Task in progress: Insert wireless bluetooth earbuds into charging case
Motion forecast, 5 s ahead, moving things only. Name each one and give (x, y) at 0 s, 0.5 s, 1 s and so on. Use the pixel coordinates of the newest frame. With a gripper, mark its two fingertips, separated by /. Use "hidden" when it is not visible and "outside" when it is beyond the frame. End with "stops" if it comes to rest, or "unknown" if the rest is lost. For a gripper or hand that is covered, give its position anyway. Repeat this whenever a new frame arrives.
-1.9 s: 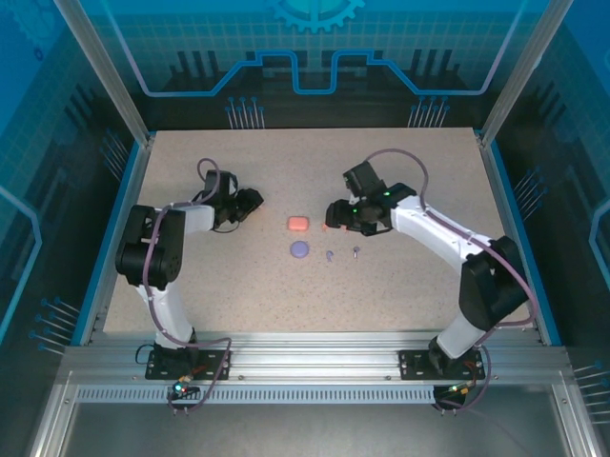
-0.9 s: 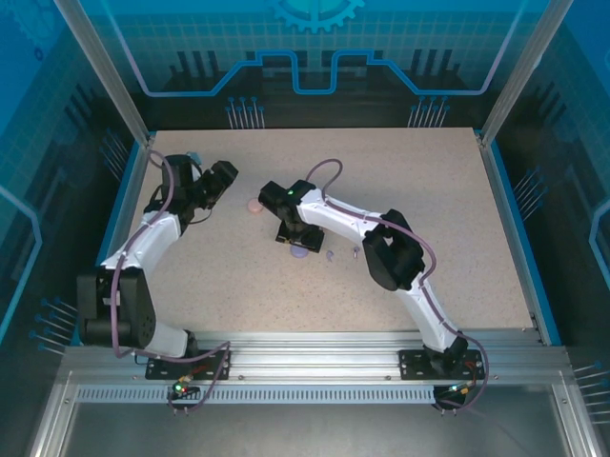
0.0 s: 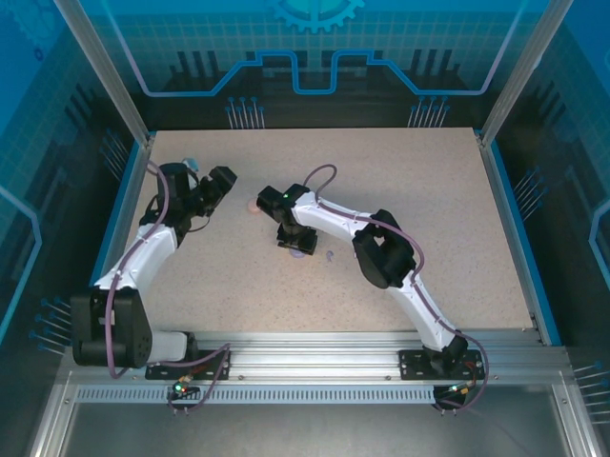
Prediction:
round purple charging case: (297, 249) (292, 250) (288, 244) (285, 242) hidden hidden hidden hidden hidden (289, 239) (292, 241)
robot's left gripper: (218, 190)/(232, 173) (233, 236)/(247, 220) (249, 259)/(263, 246) (262, 258)/(276, 248) (274, 246)/(284, 239) (279, 243)/(284, 239) (281, 240)/(284, 238) stops
robot's right gripper: (293, 246)/(306, 251) (288, 246)/(300, 251) (286, 240)/(297, 247) (281, 236)/(292, 244) (280, 237)/(291, 245) (280, 237)/(291, 245) (281, 235)/(292, 243) (282, 233)/(292, 242) (284, 232)/(294, 241) (282, 231)/(297, 243) (307, 200)/(324, 214)

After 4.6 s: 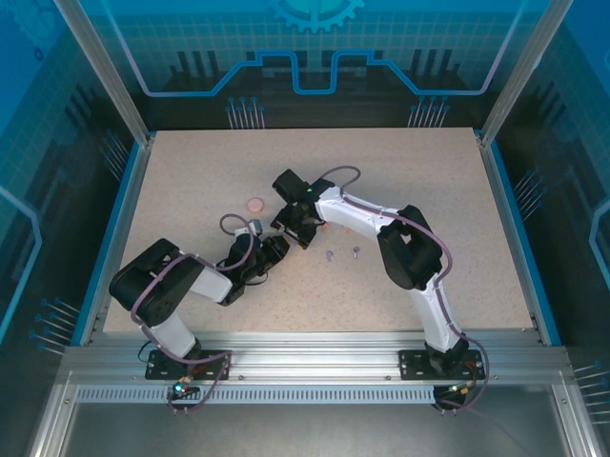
round purple charging case: (289, 239) (293, 241) (369, 237) (384, 237) (398, 237) (407, 237) (405, 235) (346, 241) (285, 265) (287, 272) (286, 272)
purple earbud: (356, 251) (356, 251) (362, 262) (364, 264) (365, 266) (366, 268) (366, 268) (366, 268) (366, 268) hidden hidden
robot's left gripper: (284, 239)/(287, 237) (285, 238)/(287, 237) (283, 253)/(283, 253) (272, 240)/(287, 235) (276, 221)/(299, 213) (278, 221)/(300, 212) (277, 219)/(300, 210) (234, 200)/(257, 184) (217, 194)/(239, 176) (219, 194)/(240, 176) (217, 201)/(239, 182)
robot's right gripper: (281, 228)/(297, 242) (316, 204)/(333, 218) (287, 231)/(305, 241) (346, 194)/(364, 209) (406, 222)/(427, 239) (397, 230)/(416, 245) (403, 233)/(412, 240) (332, 227)/(343, 229) (282, 274)/(293, 269) (278, 244)/(300, 238) (278, 256)/(303, 263)

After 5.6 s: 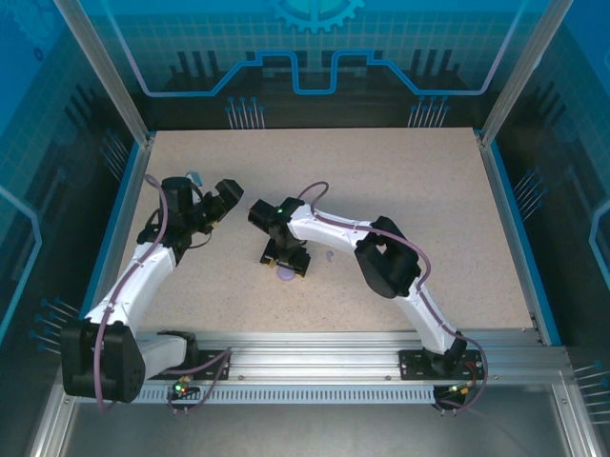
round purple charging case: (286, 272) (286, 272) (286, 272) (286, 268) (290, 250) (292, 235) (290, 236) stops
robot's left gripper: (217, 208)/(238, 187) (217, 206)/(237, 186) (217, 207)/(237, 187) (226, 230)/(243, 211) (256, 254)/(271, 240) (272, 252)/(289, 244) (276, 242)/(288, 236) (280, 239)/(286, 236) (279, 238)/(287, 234) (282, 236)/(286, 234) (283, 233)/(287, 231)
robot's right gripper: (274, 264)/(296, 273) (275, 268)/(296, 276) (279, 271)/(296, 277) (283, 264)/(295, 269) (294, 233)/(305, 240) (287, 231)/(298, 239) (279, 235)/(289, 244) (279, 235)/(289, 244) (279, 233)/(289, 242) (278, 232)/(288, 241) (276, 226)/(294, 242)

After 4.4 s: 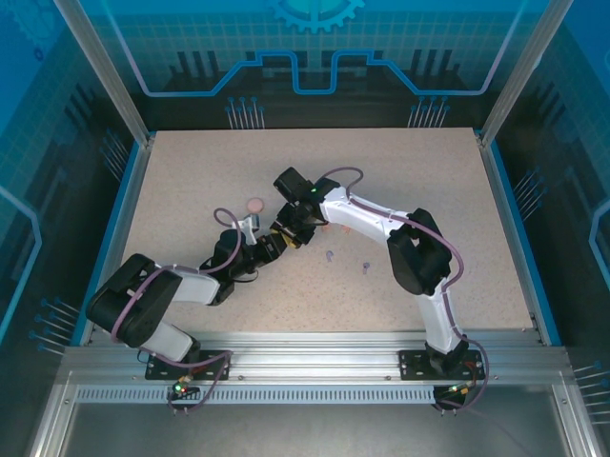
round purple charging case: (286, 236) (285, 236) (294, 234) (303, 229) (308, 226) (309, 224) stops
robot's left gripper: (282, 236)/(286, 234) (283, 234)/(287, 232) (291, 234)/(295, 233) (304, 225)/(307, 225) (305, 226)/(308, 227) (307, 222)/(310, 222) stops
robot's right gripper: (278, 233)/(288, 241) (276, 229)/(292, 243) (313, 197)/(332, 213) (314, 217)/(332, 222) (311, 221)/(326, 225) (329, 223)/(342, 228) (322, 221)/(330, 223) (318, 229)/(324, 232) (318, 223)/(324, 226) (316, 221)/(320, 223) (316, 221)/(319, 222)

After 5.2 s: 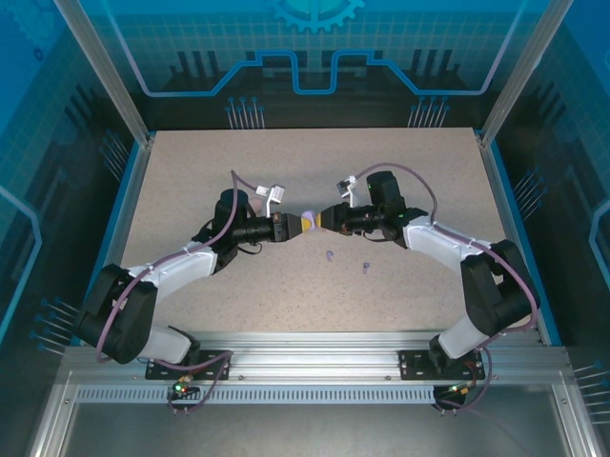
round purple charging case: (309, 221) (310, 222) (312, 221) (314, 220) (315, 211) (320, 190) (319, 187) (316, 195) (315, 197) (315, 197) (303, 197)
robot's left gripper: (308, 220)/(310, 220) (308, 221)/(311, 221) (311, 220)/(313, 220) (312, 219)/(315, 219) (311, 218)/(317, 218) (292, 181)/(306, 184) (304, 192)/(313, 194) (313, 200)/(319, 201) (315, 203)/(319, 203) (316, 204)/(318, 204) (304, 206)/(307, 206)
robot's right gripper: (316, 221)/(320, 223) (318, 224)/(320, 225) (319, 224)/(321, 226) (319, 223)/(320, 223) (321, 219)/(321, 219) (327, 193)/(327, 193) (333, 188)/(333, 188) (323, 195)/(323, 195) (323, 195)/(323, 195) (324, 194)/(324, 194) (342, 177)/(354, 176)

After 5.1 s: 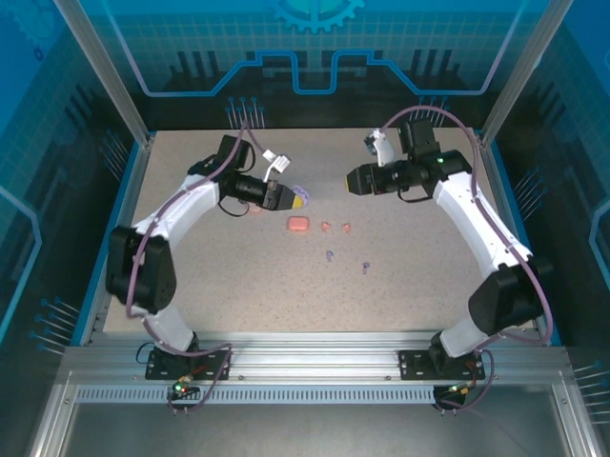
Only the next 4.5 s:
round purple charging case: (299, 197) (275, 181) (264, 170) (255, 161) (258, 162) (261, 163) (263, 166) (266, 169) (274, 165) (285, 157)
robot's left gripper: (300, 203)/(303, 204) (277, 185)/(282, 188) (260, 165)/(265, 167) (257, 161)/(263, 163) (257, 162)/(263, 163) (260, 163)/(266, 165) (264, 165)/(270, 167) (266, 168)/(272, 171) (276, 167)/(282, 171) (286, 155)/(292, 160)
robot's right gripper: (347, 183)/(360, 183) (344, 236)/(361, 239) (329, 247)/(343, 251) (327, 249)/(340, 253) (327, 252)/(337, 255) (328, 252)/(334, 254) (330, 252)/(332, 253) (326, 214)/(329, 215) (328, 149)/(332, 150) (311, 125)/(314, 125)

